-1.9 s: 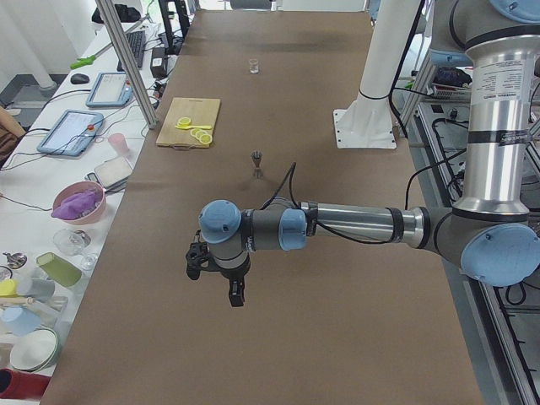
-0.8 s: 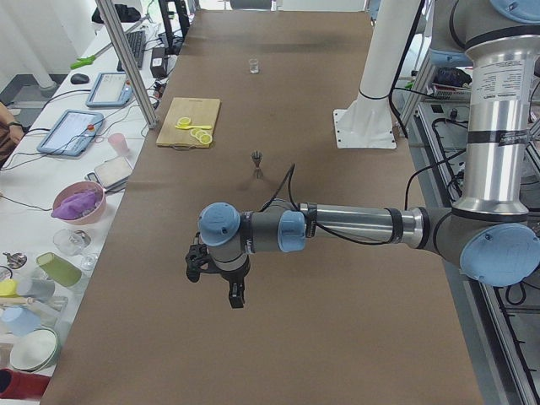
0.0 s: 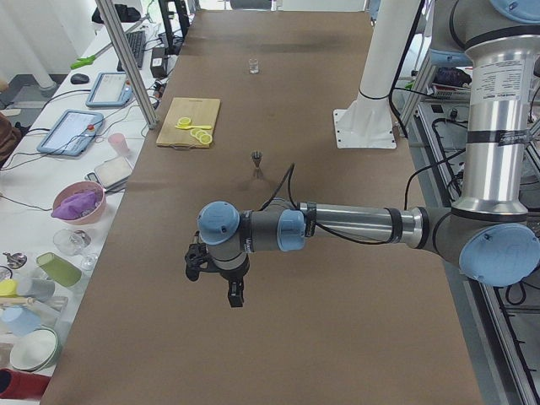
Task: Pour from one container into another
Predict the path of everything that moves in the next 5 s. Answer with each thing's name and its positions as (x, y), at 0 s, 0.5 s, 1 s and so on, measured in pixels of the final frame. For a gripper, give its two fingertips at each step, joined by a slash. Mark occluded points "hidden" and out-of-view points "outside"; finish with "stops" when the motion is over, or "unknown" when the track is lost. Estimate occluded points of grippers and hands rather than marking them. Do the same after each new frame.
robot's left gripper: (240, 300)/(242, 269) (240, 300)/(242, 269) (240, 300)/(242, 269) (240, 300)/(241, 269) (240, 300)/(241, 269) (238, 297)/(240, 266) (238, 283)/(236, 254) (241, 247)/(237, 221) (247, 213)/(245, 189) (258, 198)/(258, 175) (270, 183)/(269, 162)
robot's right gripper: (272, 4)/outside (271, 3)/outside (270, 4)/outside (268, 4)/(267, 0) (268, 8)/(265, 6) (268, 16)/(263, 15) (268, 20)/(261, 19) (266, 20)/(259, 19) (265, 23)/(257, 20) (262, 29)/(252, 25) (260, 34)/(249, 30)

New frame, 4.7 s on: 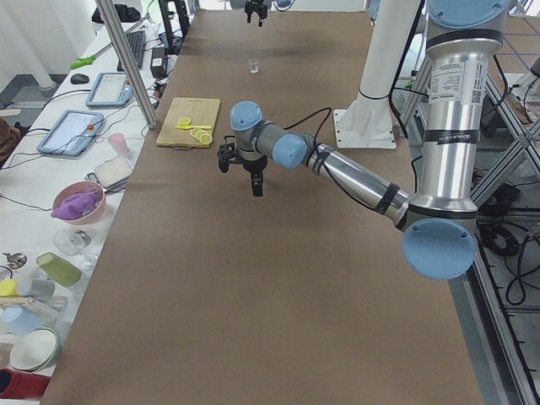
robot's left gripper: (262, 191)/(262, 170) (274, 179)/(273, 158) (283, 164)/(282, 145) (284, 153)/(283, 135) (281, 146)/(282, 128) (281, 144)/(283, 127) (293, 144)/(296, 128) (293, 149)/(297, 133) (287, 155)/(290, 139) (281, 158)/(284, 142) (276, 161)/(278, 145)
robot's right gripper: (261, 31)/(250, 28) (260, 36)/(248, 32) (260, 40)/(248, 36) (262, 47)/(249, 44) (263, 51)/(250, 48) (263, 52)/(250, 49) (266, 50)/(252, 49) (270, 51)/(256, 50) (267, 54)/(253, 51) (263, 56)/(251, 53) (261, 60)/(249, 56)

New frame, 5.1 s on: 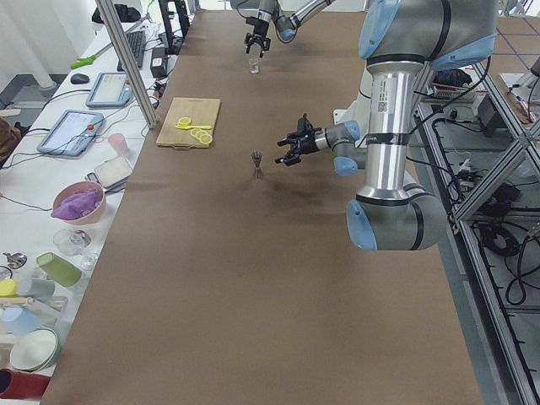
robot's left gripper: (275, 161)/(277, 146) (268, 164)/(270, 150) (262, 168)/(264, 153) (260, 169)/(261, 154) (258, 171)/(258, 156) (257, 172)/(258, 157) (257, 172)/(257, 158) (255, 171)/(255, 160) stops
robot's right gripper: (261, 61)/(249, 57) (261, 66)/(249, 62) (259, 68)/(247, 64) (258, 69)/(246, 65) (258, 69)/(246, 64) (259, 68)/(247, 63) (260, 69)/(248, 64) (261, 71)/(249, 66) stops

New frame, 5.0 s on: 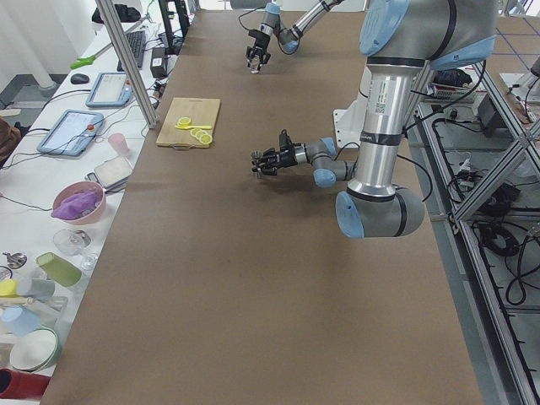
steel jigger: (256, 164) (256, 158) (256, 153) (254, 138) (252, 123) (253, 111) (255, 100) (258, 88) (260, 83) stops
small clear glass: (255, 66) (254, 64) (254, 63) (250, 59) (247, 55) (246, 52) (247, 50) (248, 47) (250, 44) (252, 41) (254, 40)
robot's left gripper: (252, 171)/(253, 163) (252, 168)/(252, 165) (252, 159)/(253, 155) (253, 147)/(254, 143) (251, 132)/(253, 129) (243, 111)/(247, 109) (240, 94)/(244, 93) (253, 89)/(257, 88) (260, 90)/(265, 88) (262, 89)/(266, 87) (264, 87)/(268, 86)
robot's right gripper: (259, 73)/(250, 70) (258, 73)/(251, 70) (257, 70)/(250, 68) (254, 61)/(246, 59) (250, 60)/(243, 58) (248, 56)/(241, 54) (250, 50)/(242, 49) (252, 54)/(244, 52) (255, 53)/(246, 51) (259, 49)/(250, 47) (260, 49)/(251, 47)

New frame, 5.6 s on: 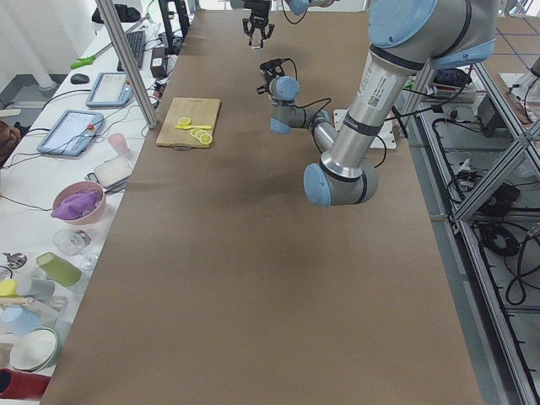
small clear glass: (256, 42) (258, 44) (260, 47) (262, 51) (262, 52) (262, 54) (263, 56) stops
robot's right gripper: (262, 51)/(252, 49) (264, 54)/(254, 52) (267, 56)/(256, 55) (268, 58)/(258, 58) (270, 63)/(260, 62) (269, 63)/(259, 62) (268, 64)/(258, 62) (269, 64)/(259, 63) stops

